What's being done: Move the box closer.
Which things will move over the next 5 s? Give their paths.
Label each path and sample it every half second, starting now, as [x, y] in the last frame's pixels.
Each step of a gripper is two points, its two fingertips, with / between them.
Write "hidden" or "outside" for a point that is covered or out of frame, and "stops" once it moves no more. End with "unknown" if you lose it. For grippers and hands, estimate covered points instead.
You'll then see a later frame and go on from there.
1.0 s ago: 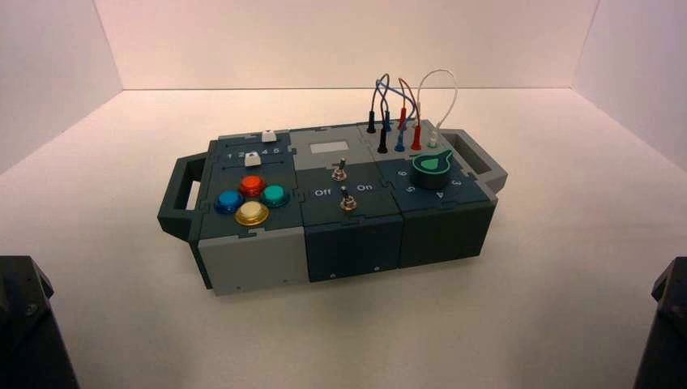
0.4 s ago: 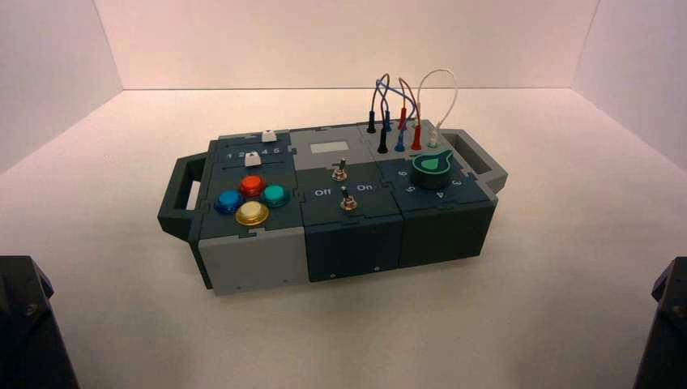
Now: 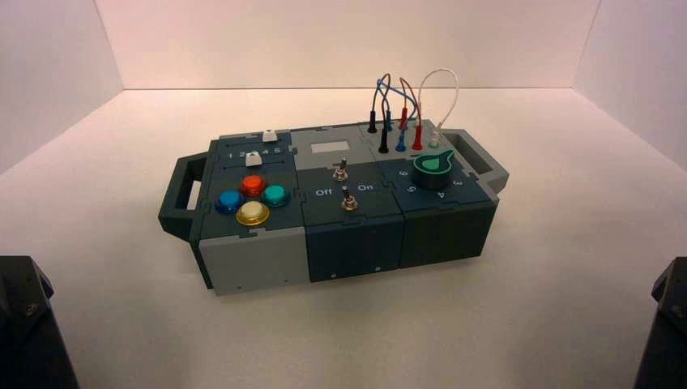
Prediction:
control box with buttons and wires: [337, 200] [337, 200] [337, 200] [337, 200] [337, 200] [337, 200] [337, 200] [340, 212] [343, 228] [345, 245] [346, 248]
robot's left gripper: outside [201, 16]/[201, 16] [243, 36]/[243, 36] [260, 74]/[260, 74] [265, 105]/[265, 105] [263, 120]/[263, 120] [259, 133]/[259, 133] [256, 140]/[257, 140] [260, 150]/[260, 150] [258, 160]/[259, 160] [254, 149]/[254, 149]
robot's right gripper: outside outside [453, 10]/[453, 9] [384, 69]/[384, 69] [381, 97]/[381, 96] [383, 117]/[383, 117] [385, 125]/[385, 125] [385, 133]/[385, 133] [391, 143]/[391, 143] [395, 154]/[395, 154] [385, 135]/[385, 135]

